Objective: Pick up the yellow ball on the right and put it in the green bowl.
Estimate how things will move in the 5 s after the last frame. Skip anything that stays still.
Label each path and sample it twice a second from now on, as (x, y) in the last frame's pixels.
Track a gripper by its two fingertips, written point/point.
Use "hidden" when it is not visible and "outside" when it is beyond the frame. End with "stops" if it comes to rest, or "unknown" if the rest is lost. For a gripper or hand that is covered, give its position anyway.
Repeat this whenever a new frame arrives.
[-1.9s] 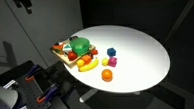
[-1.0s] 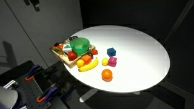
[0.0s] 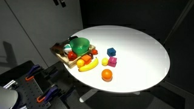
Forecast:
gripper: (64, 7)/(58, 5) (72, 13)/(66, 11) (79, 21)/(74, 19) (89, 30)/(83, 25) (95, 37)/(88, 30) (95, 37)/(89, 31) (95, 38)/(89, 32) (102, 43)/(96, 36) (104, 50)/(98, 43) (106, 58)/(100, 51) (106, 62)/(101, 55)

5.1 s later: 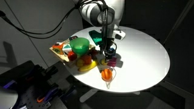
yellow ball: (105, 62) (105, 62) (105, 62) (105, 61) (105, 61) (105, 58) (104, 53) (102, 46) (97, 43) (93, 43) (90, 43)
gripper: (106, 62)/(101, 55) (105, 62)/(102, 54) (105, 63)/(103, 56) (106, 63)/(104, 56) (107, 62)/(105, 57) (107, 60)/(105, 56) (107, 54)/(105, 49) (106, 47)/(102, 43) (100, 44)/(95, 41) (93, 44)/(89, 41) (91, 44)/(86, 41)

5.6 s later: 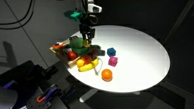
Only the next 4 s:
yellow ball: (86, 43) (82, 44) (81, 46) (80, 48) (81, 51) stops
gripper: (89, 44)/(85, 41) (85, 44)/(80, 41) (84, 45)/(77, 41) (84, 43)/(77, 39) (83, 39)/(76, 34) (77, 36)/(71, 32) (67, 33)/(61, 29) (65, 27)/(59, 24) (64, 25)/(58, 21)

